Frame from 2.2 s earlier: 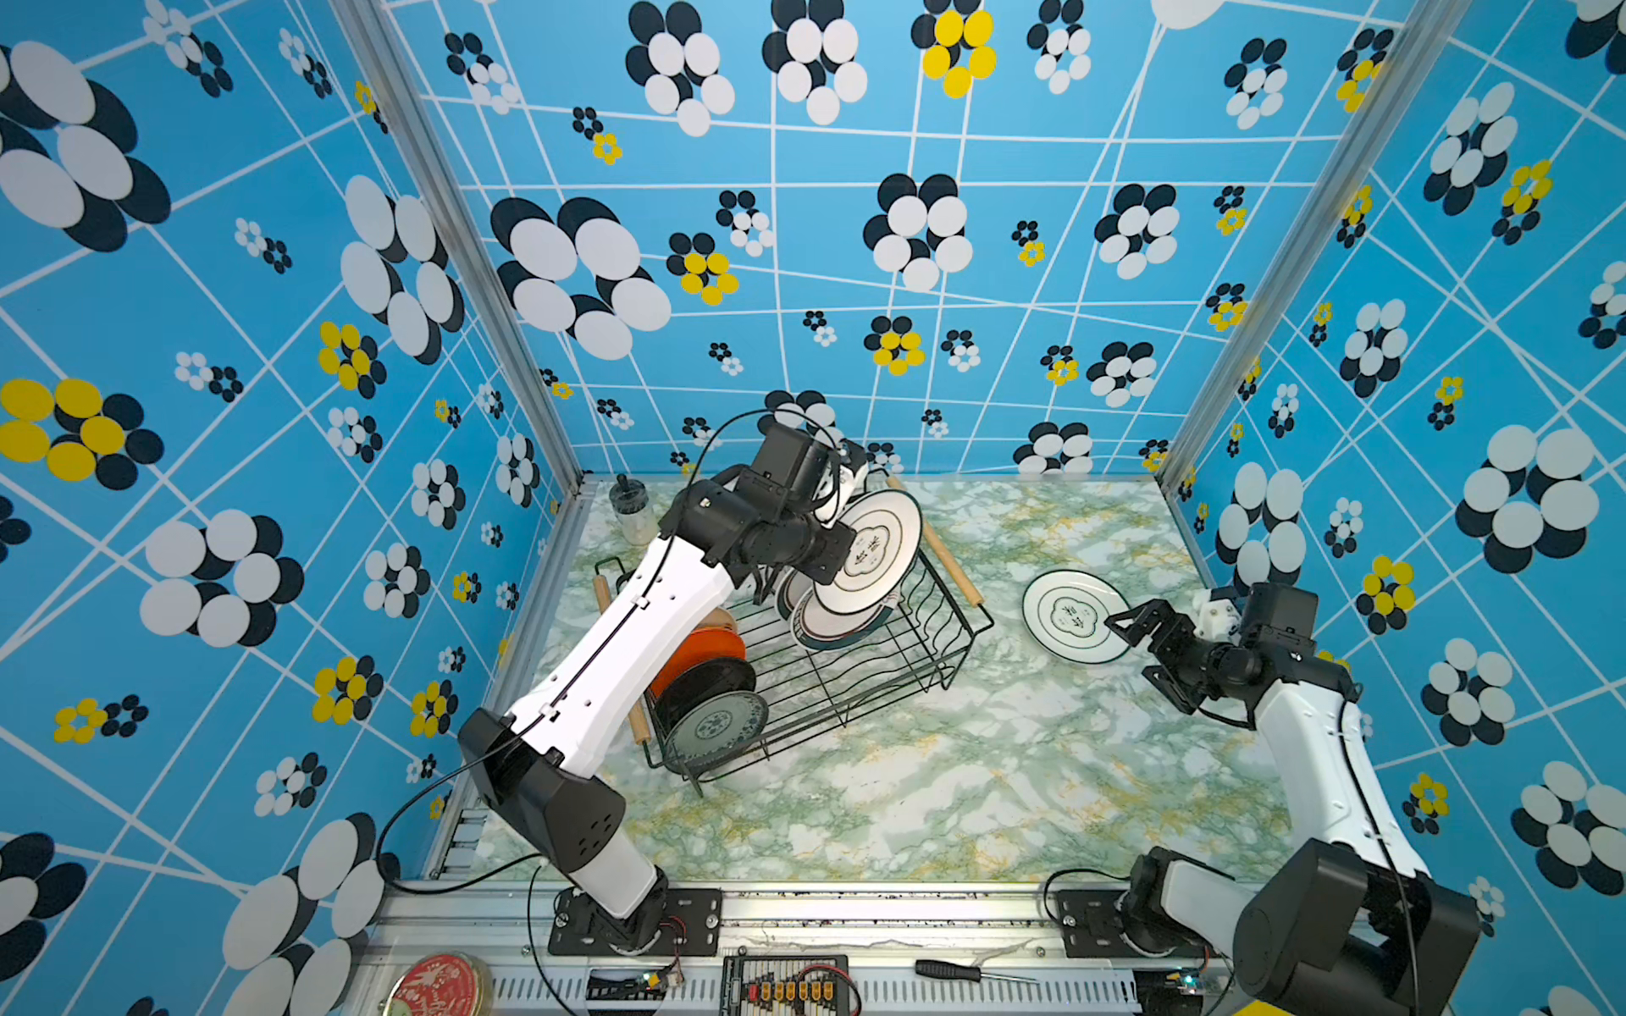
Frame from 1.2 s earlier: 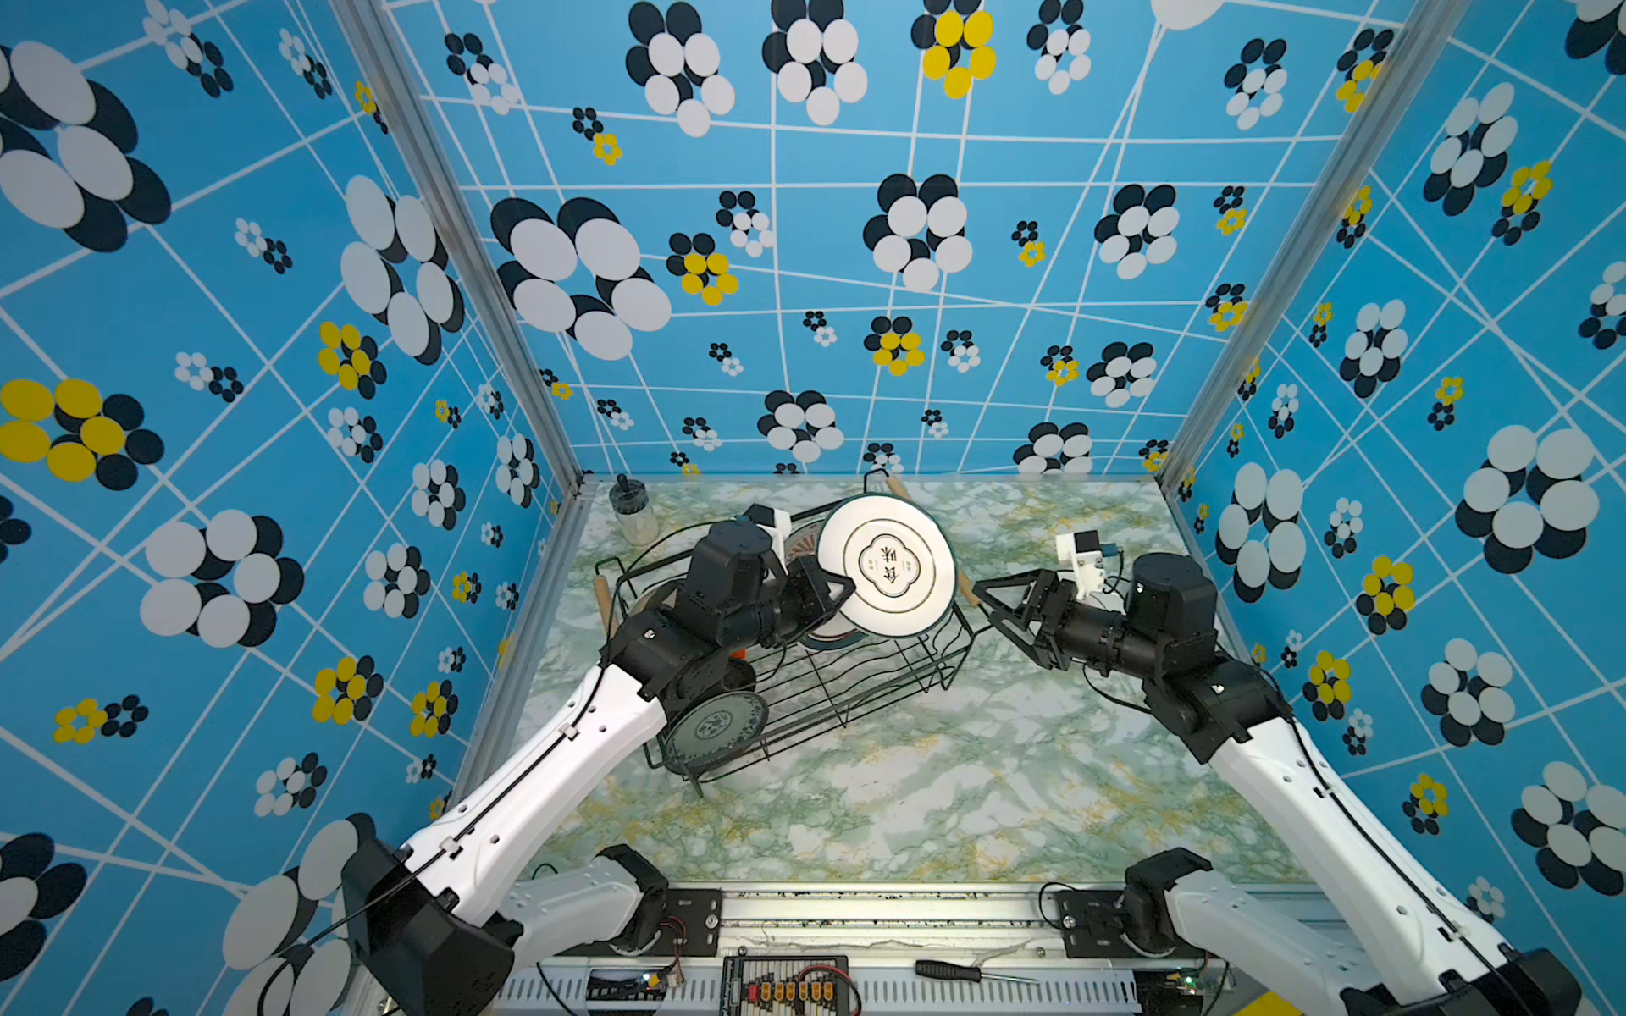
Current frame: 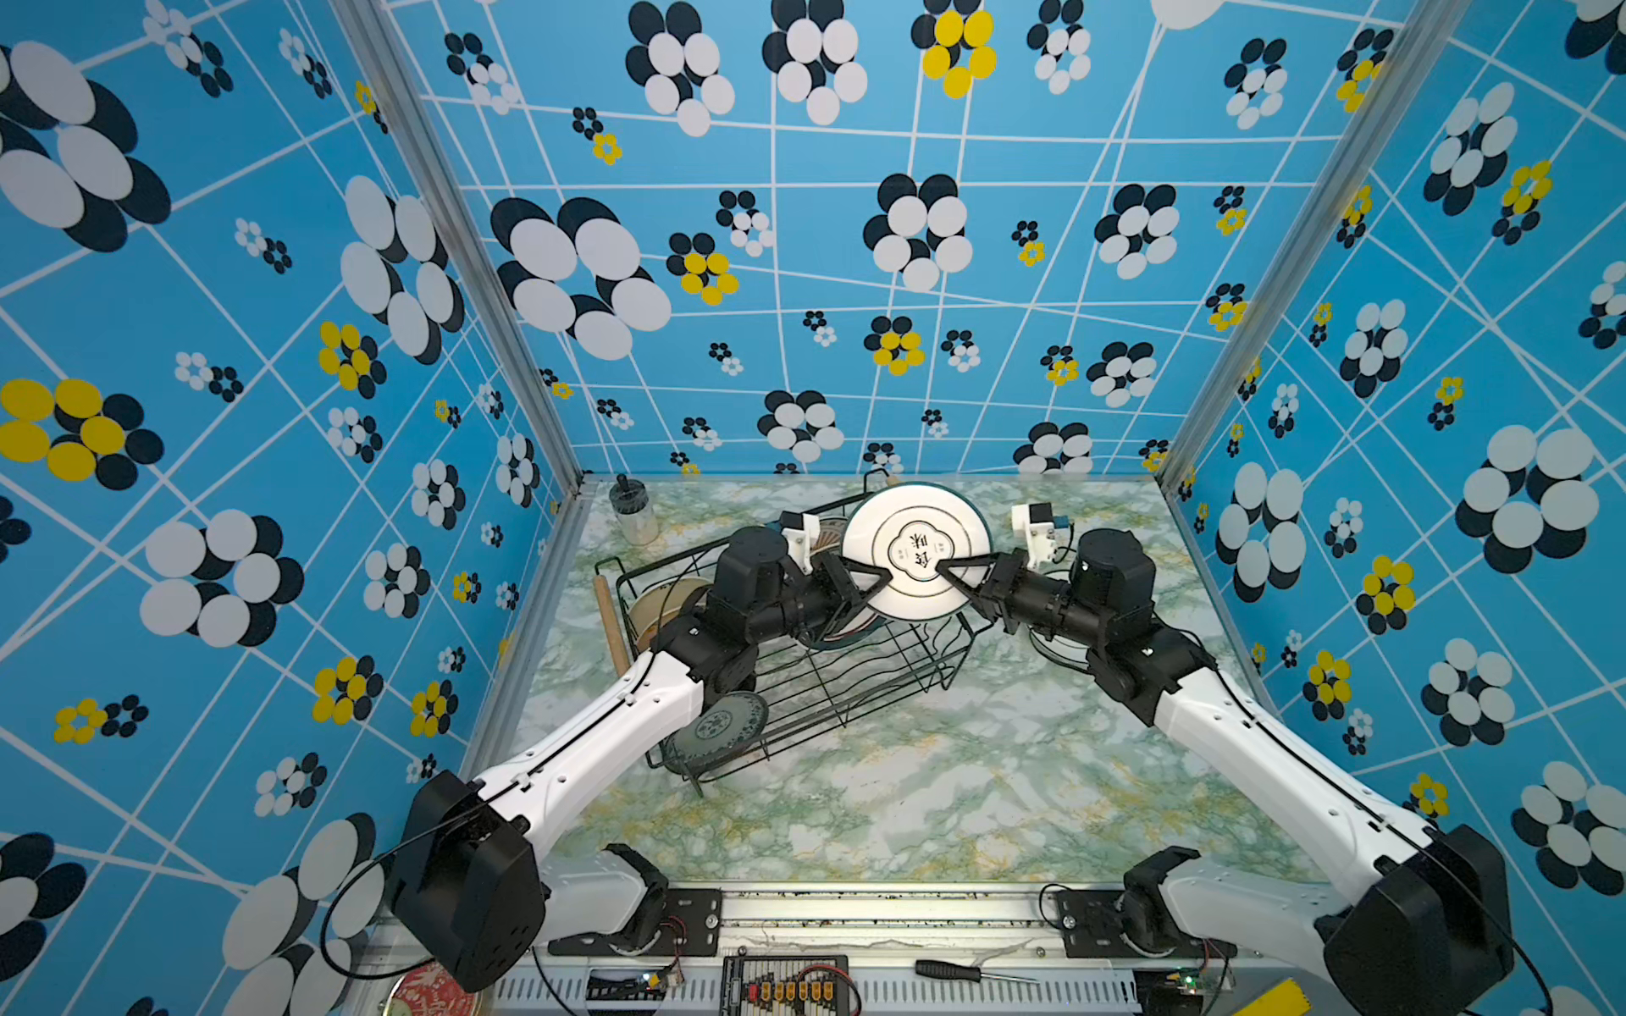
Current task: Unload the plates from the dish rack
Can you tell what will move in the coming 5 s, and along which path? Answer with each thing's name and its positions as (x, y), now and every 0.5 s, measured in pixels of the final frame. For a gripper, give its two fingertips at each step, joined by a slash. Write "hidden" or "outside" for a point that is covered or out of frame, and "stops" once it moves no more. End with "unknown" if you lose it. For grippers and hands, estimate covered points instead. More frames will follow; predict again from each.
white plate with thin dark rim: (915, 551) (930, 544) (1011, 500) (1093, 546) (1129, 592) (1125, 608) (1111, 609) (1102, 614) (1096, 619) stops
robot's left gripper: (883, 585)/(891, 575) (868, 584)/(895, 558) (828, 564)/(871, 537) (791, 578)/(853, 566) (792, 589)/(858, 585) (785, 578)/(855, 593) (776, 573)/(847, 588) stops
robot's right gripper: (938, 565)/(939, 567) (954, 555)/(955, 556) (1035, 514)/(1036, 516) (1131, 552)/(1133, 554) (1148, 616)/(1150, 618) (1143, 617)/(1145, 620) (1129, 618)/(1130, 621) (1122, 618)/(1126, 624) (1115, 634)/(1127, 650) (1111, 644)/(1130, 667) (1101, 633)/(1126, 660)

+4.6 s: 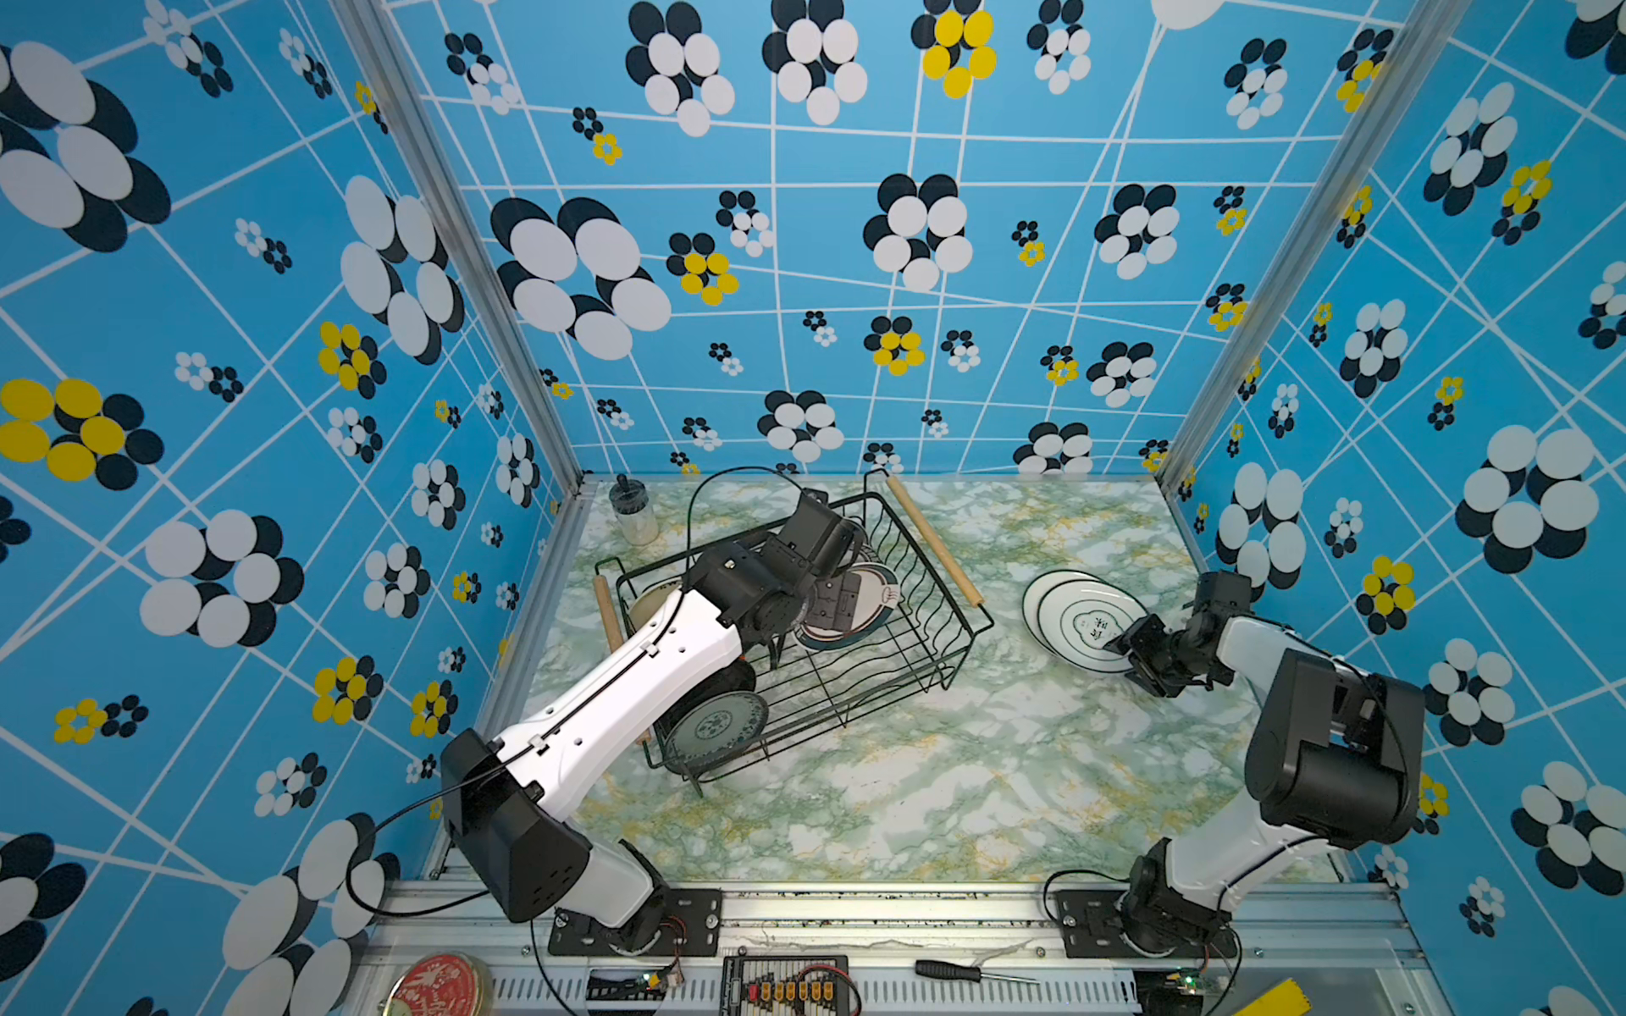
white plate with green and red rim: (844, 605) (844, 605) (844, 605) (844, 605) (844, 605) (844, 605) (844, 605) (845, 602) (846, 597) (854, 584) (868, 565)
robot's left gripper: (769, 579)/(839, 595) (767, 581)/(837, 596) (761, 585)/(831, 598) (783, 588)/(846, 611) (802, 576)/(855, 602) (817, 583)/(851, 602) (822, 584)/(840, 595) (825, 590)/(833, 595) (828, 593)/(832, 596) (819, 588)/(823, 591) (837, 567)/(842, 569)
robot's right gripper: (1110, 644)/(1130, 669) (1098, 630)/(1125, 657) (1094, 631)/(1131, 660) (1089, 628)/(1138, 665) (1097, 620)/(1147, 658) (1103, 625)/(1153, 665) (1106, 631)/(1156, 672) (1109, 629)/(1159, 670) (1108, 628)/(1157, 669) (1107, 625)/(1155, 667) (1116, 592)/(1160, 634)

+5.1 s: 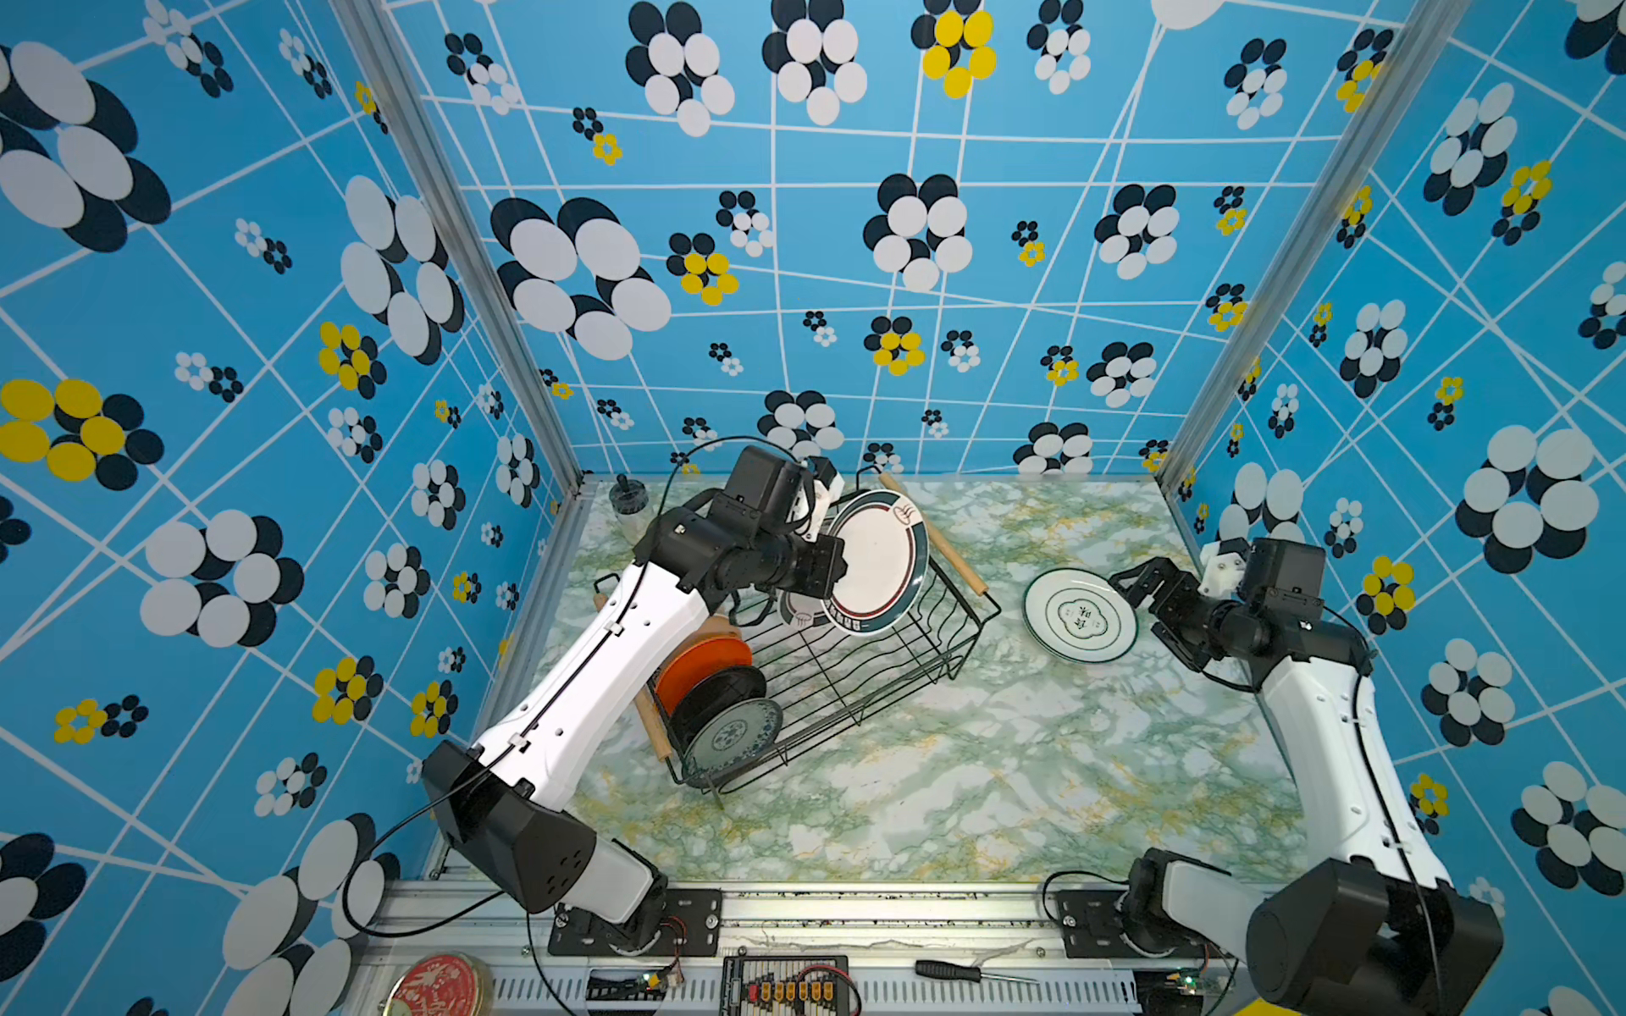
white plate with green and red rim: (871, 561) (917, 559) (938, 541) (950, 540) (951, 541) (995, 523) (1055, 525) (1109, 575) (1120, 612) (1112, 611) (1104, 610)
robot's left gripper: (841, 568)/(846, 569) (889, 576)/(894, 573) (912, 562)/(916, 559) (924, 561)/(927, 558) (926, 566)/(938, 553) (874, 563)/(902, 543) (760, 554)/(814, 535) (729, 559)/(792, 552) (743, 566)/(807, 567) (770, 561)/(834, 567) (771, 552)/(834, 558)
robot's right gripper: (1113, 578)/(1154, 622) (1020, 544)/(1044, 580) (976, 545)/(992, 573) (976, 545)/(980, 557) (977, 547)/(977, 548) (997, 539)/(998, 541) (1082, 529)/(1083, 531) (1135, 586)/(1137, 588) (1146, 616)/(1148, 618) (1138, 616)/(1140, 618) (1127, 613)/(1129, 615)

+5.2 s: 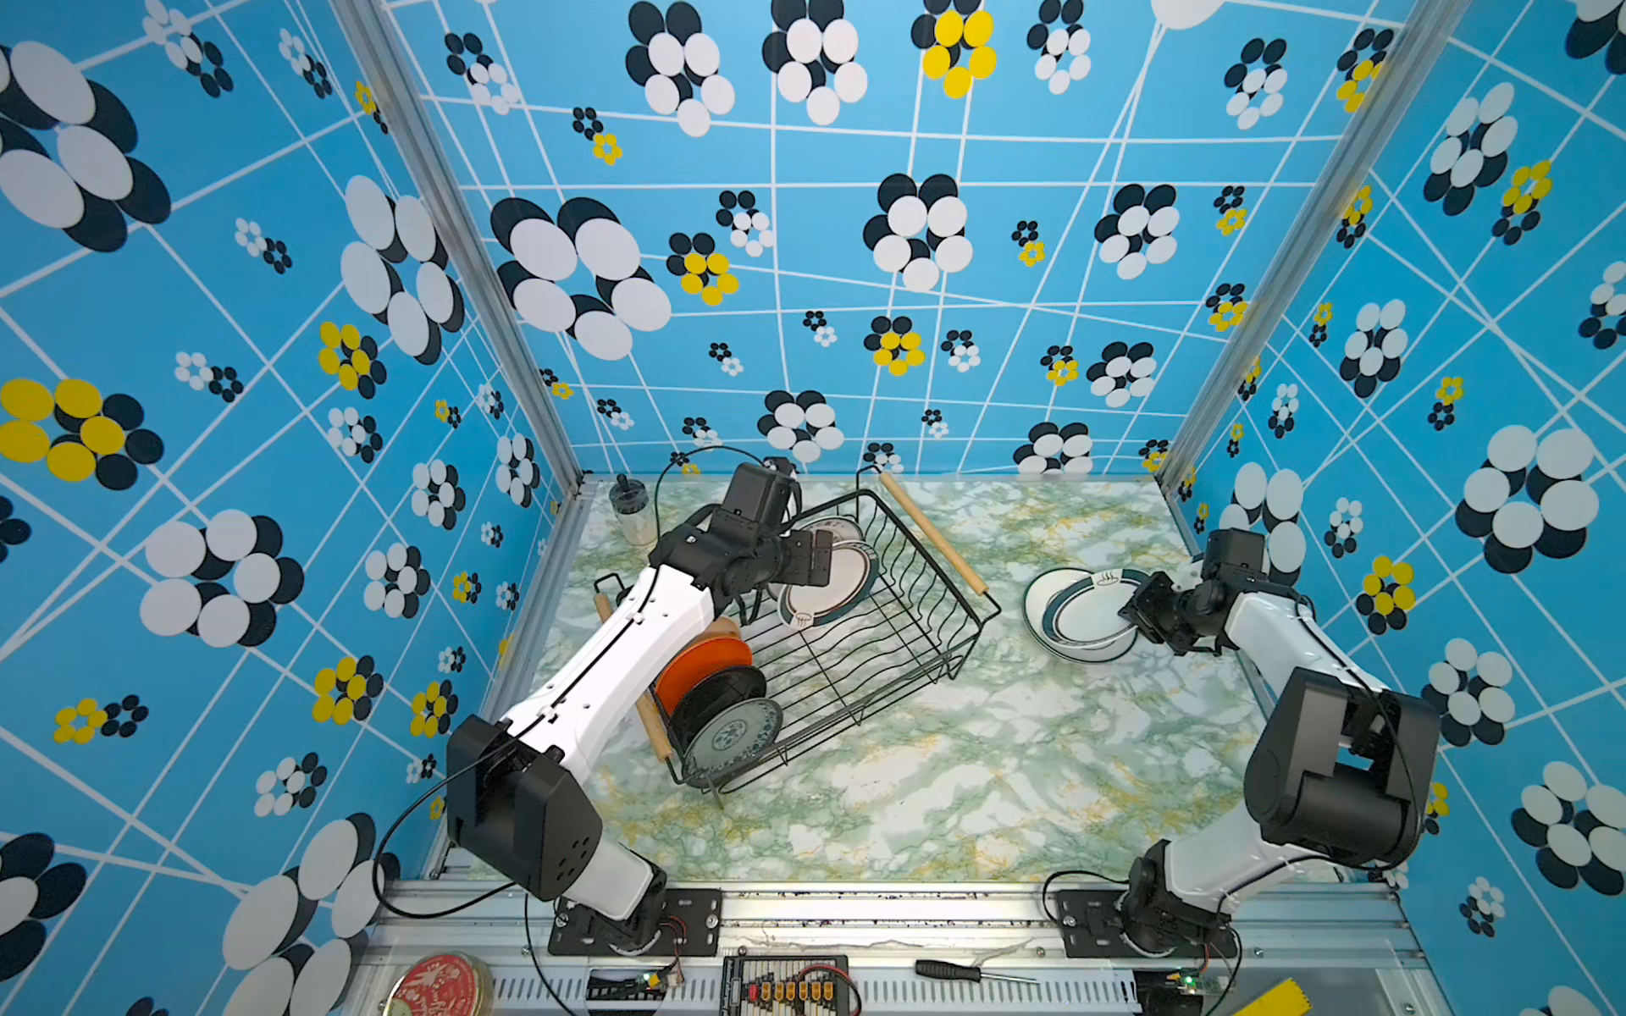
robot's left gripper: (761, 548)/(826, 554) (734, 544)/(803, 546) (728, 556)/(796, 555) (740, 567)/(806, 566) (744, 567)/(810, 570) (765, 576)/(829, 588) (779, 570)/(836, 591) (795, 561)/(840, 583) (811, 570)/(833, 582) (814, 571)/(823, 577) (817, 571)/(822, 575)
robot's right gripper: (1126, 609)/(1130, 613) (1122, 615)/(1132, 627) (1115, 619)/(1133, 641) (1117, 621)/(1138, 644) (1112, 616)/(1140, 641) (1119, 617)/(1160, 647) (1118, 610)/(1171, 649) (1126, 621)/(1176, 664) stops

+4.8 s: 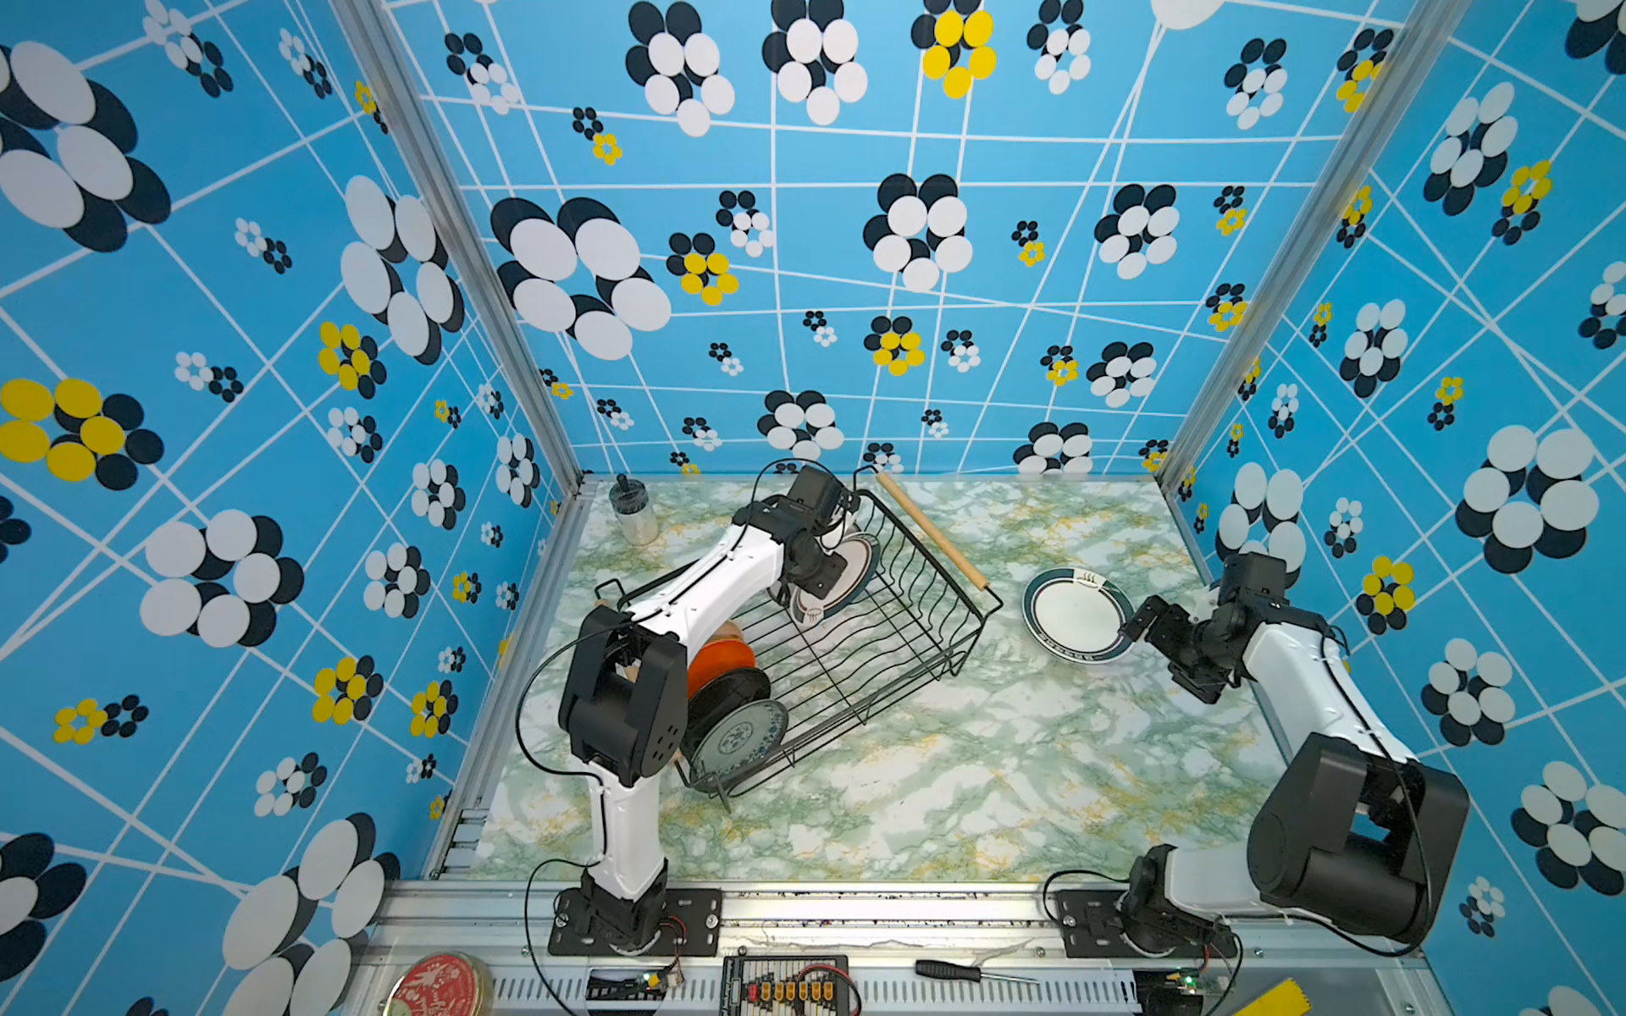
white plate with green and red rim: (831, 577) (828, 574) (844, 564) (856, 537) (890, 539) (931, 536) (952, 535) (956, 537) (966, 526) (1046, 511) (1084, 551)
robot's left gripper: (816, 571)/(822, 575) (817, 570)/(822, 574) (821, 563)/(826, 567) (829, 540)/(836, 540) (873, 574)/(878, 571) (907, 553)/(912, 549) (933, 557)/(937, 553) (935, 558)/(940, 553) (925, 576)/(950, 555) (820, 564)/(862, 551) (749, 563)/(804, 550)
robot's right gripper: (1126, 629)/(1176, 672) (1123, 624)/(1172, 667) (1124, 616)/(1172, 659) (1119, 563)/(1145, 608) (1035, 545)/(1046, 584) (983, 553)/(991, 579) (982, 540)/(984, 555) (982, 543)/(982, 546) (978, 544)/(979, 547) (1078, 516)/(1079, 518) (1169, 574)/(1173, 577)

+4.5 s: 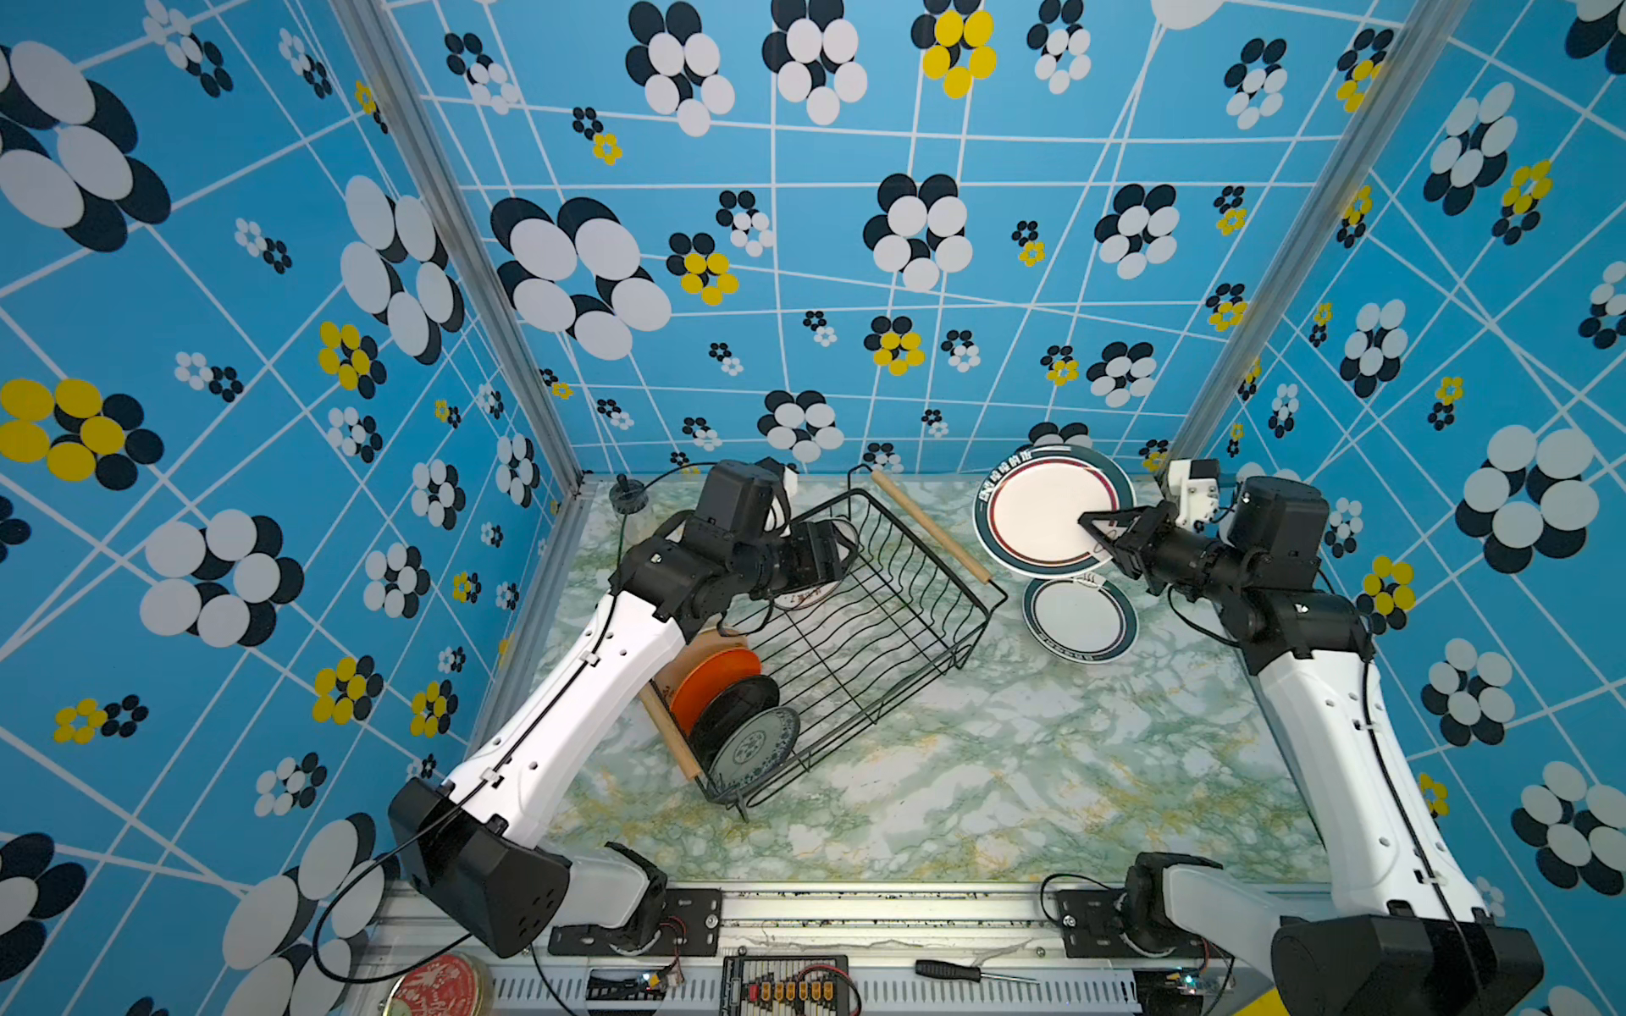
white plate with green and red rim: (1054, 511) (1086, 554) (1117, 598) (1117, 610) (1109, 610) (1099, 610) (1093, 613) (1088, 615) stops
robot's left gripper: (811, 565)/(855, 551) (747, 562)/(802, 550) (736, 563)/(801, 555) (751, 556)/(814, 547) (754, 555)/(817, 548) (753, 564)/(816, 558) (753, 564)/(816, 559) (753, 565)/(817, 564) (755, 568)/(819, 567) (759, 569)/(822, 571) (762, 554)/(823, 566)
robot's right gripper: (1084, 518)/(1086, 520) (1173, 577)/(1176, 580) (1161, 614)/(1164, 617) (1141, 607)/(1143, 609) (1132, 608)/(1135, 610) (1124, 611)/(1130, 617) (1116, 616)/(1133, 633) (1114, 615)/(1138, 638) (1115, 615)/(1143, 639) (1115, 609)/(1151, 638) (1110, 606)/(1159, 645)

